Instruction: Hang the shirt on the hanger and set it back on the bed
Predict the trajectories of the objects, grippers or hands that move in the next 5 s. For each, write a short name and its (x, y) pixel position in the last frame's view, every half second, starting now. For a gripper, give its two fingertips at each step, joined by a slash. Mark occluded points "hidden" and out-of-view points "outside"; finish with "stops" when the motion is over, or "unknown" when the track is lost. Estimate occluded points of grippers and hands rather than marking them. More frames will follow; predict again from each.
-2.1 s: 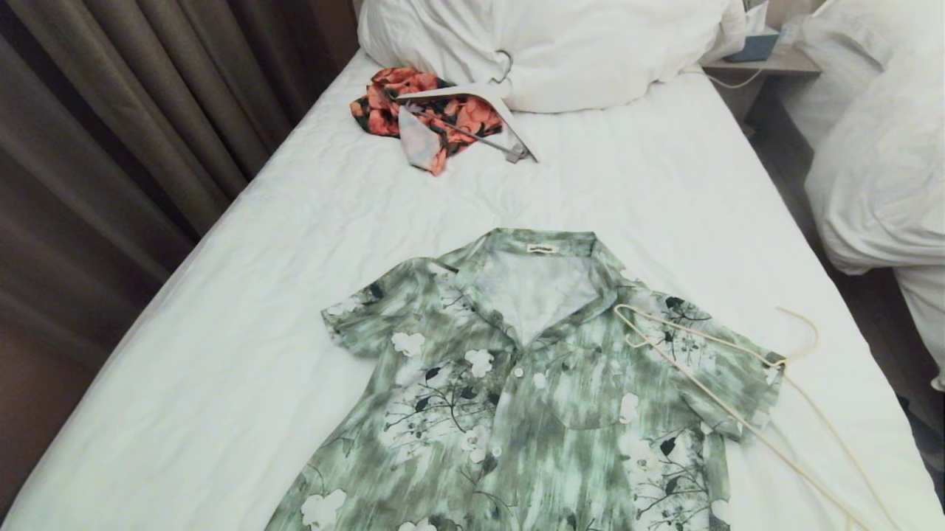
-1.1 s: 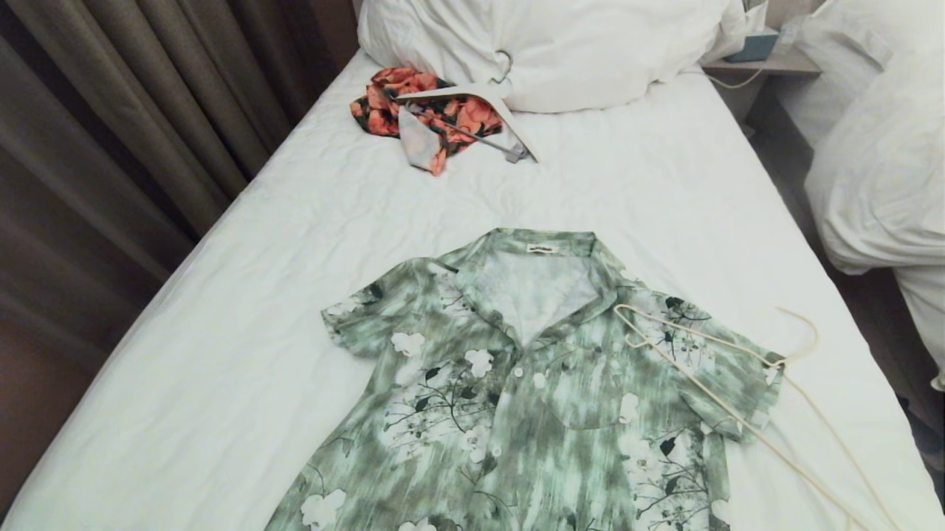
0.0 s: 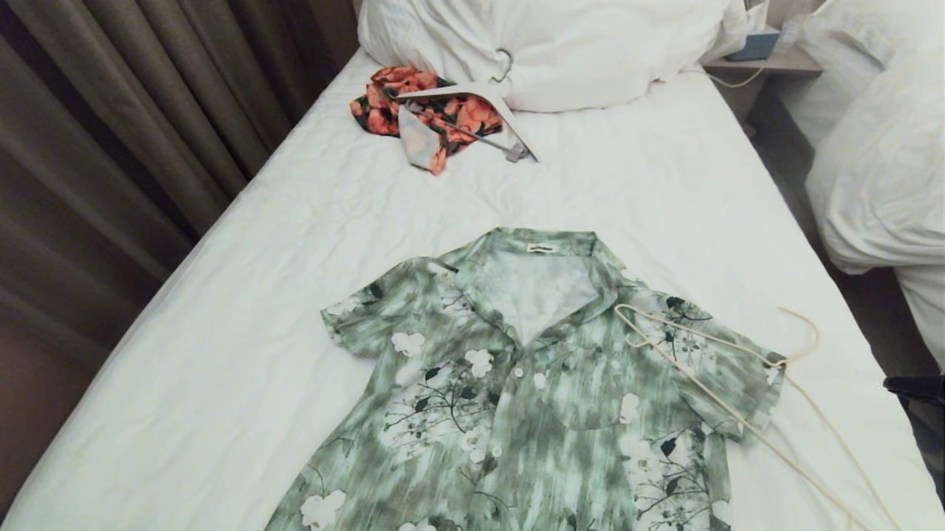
cream wire hanger: (772, 406) (772, 406) (772, 406) (772, 406) (772, 406) (774, 404) (787, 393) (791, 372) (777, 350) (791, 344) (809, 329)
robot's right gripper: (891, 387)/(892, 388) (865, 403)/(865, 404) (852, 397)/(854, 408) (823, 383)/(822, 410) (800, 409)/(795, 429) (794, 426)/(789, 434) (812, 416)/(812, 417) (819, 393)/(818, 392) (801, 389)/(800, 386) (823, 380)/(821, 377) (846, 364)/(845, 360)

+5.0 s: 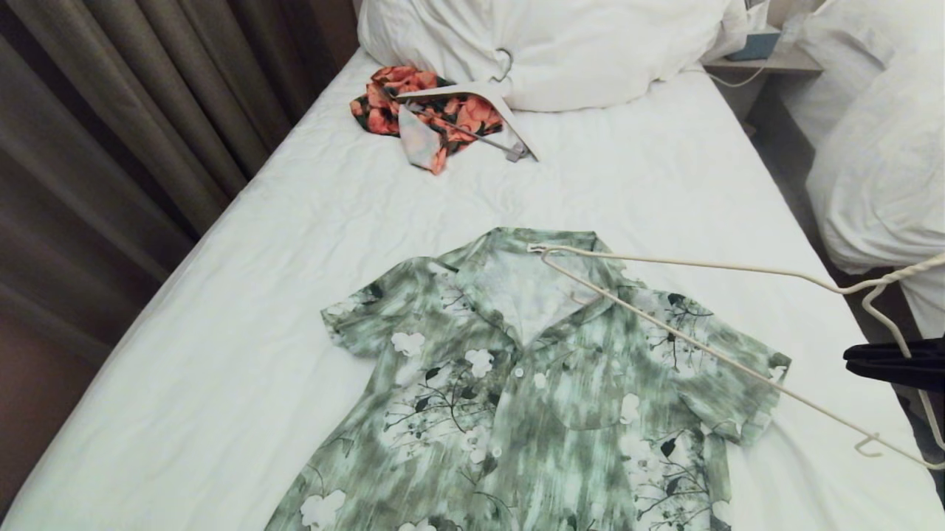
cream wire hanger: (809, 329) (827, 308) (835, 289) (832, 277) (825, 268) (817, 260) (812, 260) (809, 265) stops
robot's left gripper: outside outside (196, 447)/(197, 447) (344, 335)/(345, 335) (453, 290)/(454, 289) (481, 290)/(484, 290) (452, 289)/(480, 283) (454, 285)/(491, 276) (470, 287)/(512, 278) (483, 284)/(526, 277) (487, 288)/(520, 283)
robot's right gripper: (846, 364)/(845, 360) (865, 347)/(864, 343) (878, 321)/(877, 318) (871, 315)/(870, 312) (855, 290)/(854, 287) (845, 288)/(844, 285) (841, 290)/(841, 288) (838, 292)/(837, 290) stops

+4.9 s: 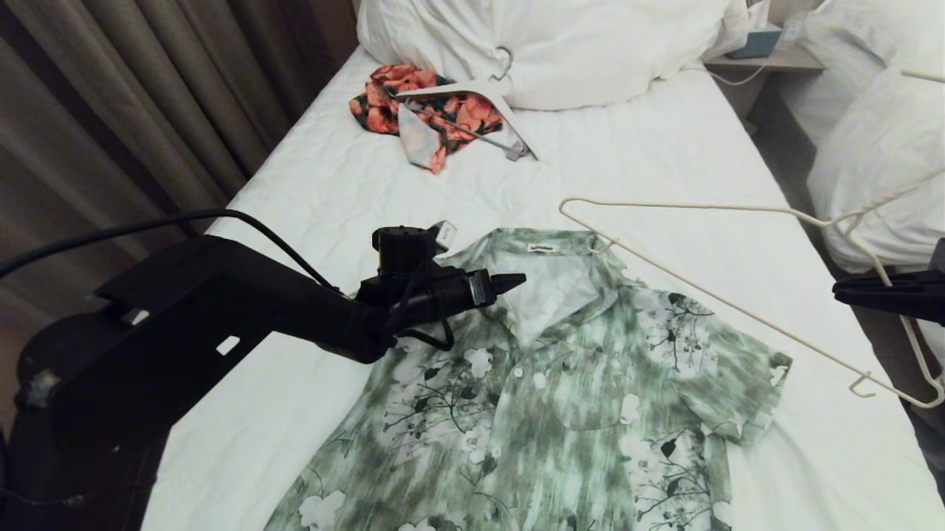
green floral shirt: (539, 401) (539, 401) (539, 399) (541, 397) (545, 397) (552, 401) (552, 403) (553, 403) (554, 404) (565, 407) (573, 410)
cream wire hanger: (808, 268) (803, 272) (783, 283) (755, 300) (743, 304) (734, 303) (758, 317) (756, 317) (754, 317) (741, 309) (735, 310)
robot's left gripper: (483, 288)/(525, 281) (498, 286)/(507, 284) (498, 276)/(499, 275) (514, 261)/(515, 261) (531, 231)/(533, 231) (594, 213)/(596, 213) (571, 221)/(574, 222) (548, 204)/(550, 204) (598, 206)/(601, 207) (707, 225)/(711, 226) (772, 299)/(776, 301)
robot's right gripper: (835, 295)/(834, 292) (832, 298)/(831, 295) (815, 310)/(814, 308) (779, 329)/(778, 327) (769, 333)/(768, 330) (760, 335)/(759, 332) (791, 350)/(790, 347) (799, 358)/(797, 355) (785, 349)/(784, 346) (765, 340)/(763, 337) (758, 330)/(756, 327)

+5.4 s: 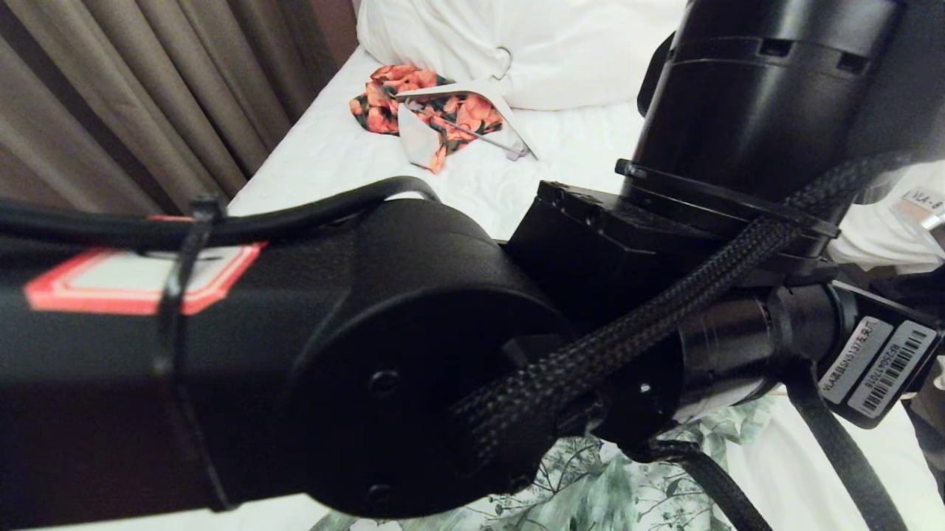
cream wire hanger: (731, 313) (725, 322) (721, 327) (723, 326) (728, 322) (732, 326) (719, 349) (717, 352) (717, 349) (720, 345) (722, 342)
robot's left gripper: (825, 307)/(830, 309) (815, 314)/(850, 333) (761, 317)/(871, 383) (729, 324)/(865, 414) (785, 363)/outside (804, 376)/outside (811, 335)/outside (787, 362)/outside (746, 416)/outside (722, 485)/outside (644, 464)/outside
robot's right gripper: (753, 331)/(751, 328) (757, 328)/(755, 325) (759, 327)/(758, 325) (762, 326)/(760, 323) (767, 320)/(765, 318) (769, 332)/(766, 330) (746, 361)/(744, 358) (746, 364)/(744, 361) (750, 358)/(749, 355) (751, 353)/(749, 350) (754, 348)/(753, 345)

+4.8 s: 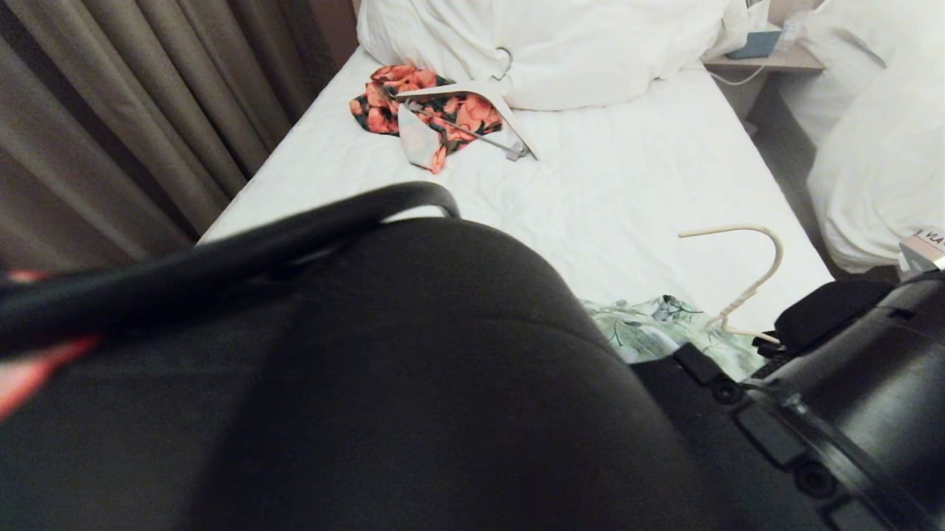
green floral shirt: (588, 426) (588, 425) (587, 424) (585, 423) (584, 422) (582, 421) (577, 417) (574, 416) stops
cream wire hanger: (722, 342) (730, 332) (740, 321) (745, 315) (746, 309) (746, 303) (739, 299) (738, 298) (734, 298) stops
robot's left gripper: (684, 481)/outside (590, 466)/outside (499, 431)/outside (460, 417)/(510, 485) (502, 399)/(504, 401) (558, 341)/(559, 343) (584, 295)/(636, 335) (582, 287)/(661, 349) (560, 294)/(652, 370) (583, 279)/(679, 356) (596, 286)/(688, 362)
robot's right gripper: (754, 349)/(752, 346) (762, 338)/(760, 335) (774, 335)/(772, 332) (781, 332)/(779, 329) (778, 334)/(776, 331) (782, 316)/(779, 312) (778, 312)/(776, 309) (776, 311)/(773, 308) (773, 310)/(770, 307) stops

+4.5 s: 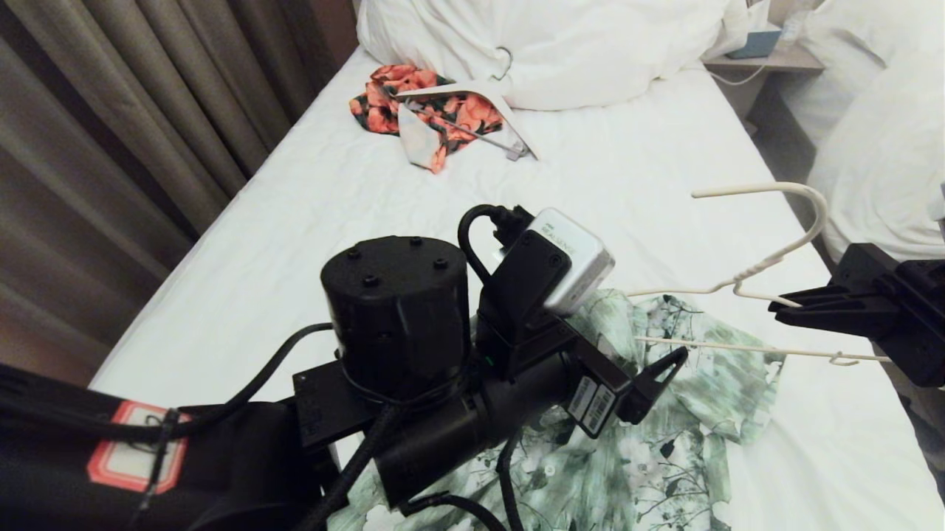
green floral shirt: (569, 419) (569, 420) (570, 421) (570, 422) (569, 421) (568, 414) (565, 396) (561, 392) (553, 382) (547, 374) (540, 370)
cream wire hanger: (732, 302) (734, 306) (734, 311) (725, 324) (707, 314) (692, 271) (638, 170) (624, 159) (594, 134) (574, 106) (567, 90)
robot's left gripper: (584, 282)/(680, 359) (596, 287)/(688, 362) (618, 310)/(650, 338) (618, 321)/(625, 327) (608, 313)/(615, 319) (605, 295)/(610, 300) (590, 236)/(597, 239) (584, 230)/(591, 233) (552, 204)/(559, 207) (537, 184)/(544, 187) (527, 167)/(535, 169)
robot's right gripper: (770, 315)/(768, 311) (770, 317)/(768, 314) (770, 316)/(768, 313) (772, 319)/(770, 317) (796, 336)/(774, 306) (914, 313)/(850, 262) outside outside outside/(911, 331) (861, 345)/(840, 351) (782, 323)/(781, 324)

